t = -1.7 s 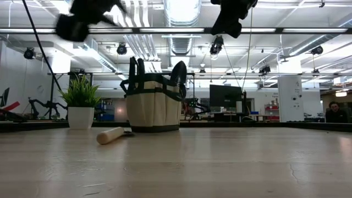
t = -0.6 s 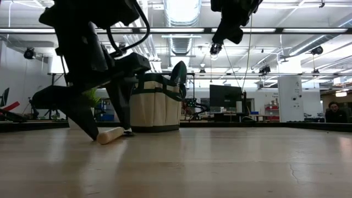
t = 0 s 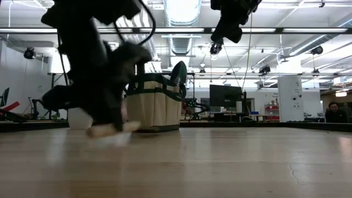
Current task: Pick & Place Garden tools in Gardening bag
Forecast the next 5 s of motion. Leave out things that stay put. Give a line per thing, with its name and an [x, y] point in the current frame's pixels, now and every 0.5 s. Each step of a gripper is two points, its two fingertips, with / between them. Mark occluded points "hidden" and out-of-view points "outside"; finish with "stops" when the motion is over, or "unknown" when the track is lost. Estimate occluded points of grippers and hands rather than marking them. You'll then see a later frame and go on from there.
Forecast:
wooden-handled garden trowel: [121, 129] hidden hidden hidden hidden hidden hidden hidden hidden hidden [177, 45]
robot's left gripper: [114, 133]/[119, 131] [175, 20]/[178, 14] outside outside outside outside outside outside outside outside outside
robot's right gripper: [212, 39]/[212, 40] [207, 6]/[207, 6] outside outside outside outside outside outside outside outside [181, 29]/[181, 29]

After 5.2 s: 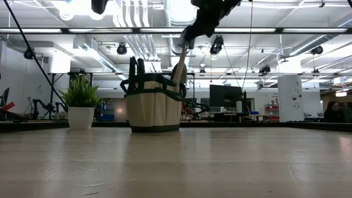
wooden-handled garden trowel: [183, 55] [175, 67] [174, 83] stops
robot's left gripper: outside outside outside [137, 2]/outside [134, 13]/[141, 1] [150, 4]/[150, 4] [124, 2]/[124, 0] [125, 11]/[124, 9] [109, 26]/[109, 25] [99, 41]/[99, 40] [98, 53]/[98, 52]
robot's right gripper: [186, 38]/[186, 38] [174, 51]/[174, 51] [170, 70]/[170, 70] [171, 70]/[171, 70] [176, 49]/[177, 54] [191, 9]/[191, 9] [229, 4]/[229, 4] [254, 14]/[254, 14] [279, 29]/[278, 29] [281, 49]/[281, 49] [279, 66]/[279, 67]

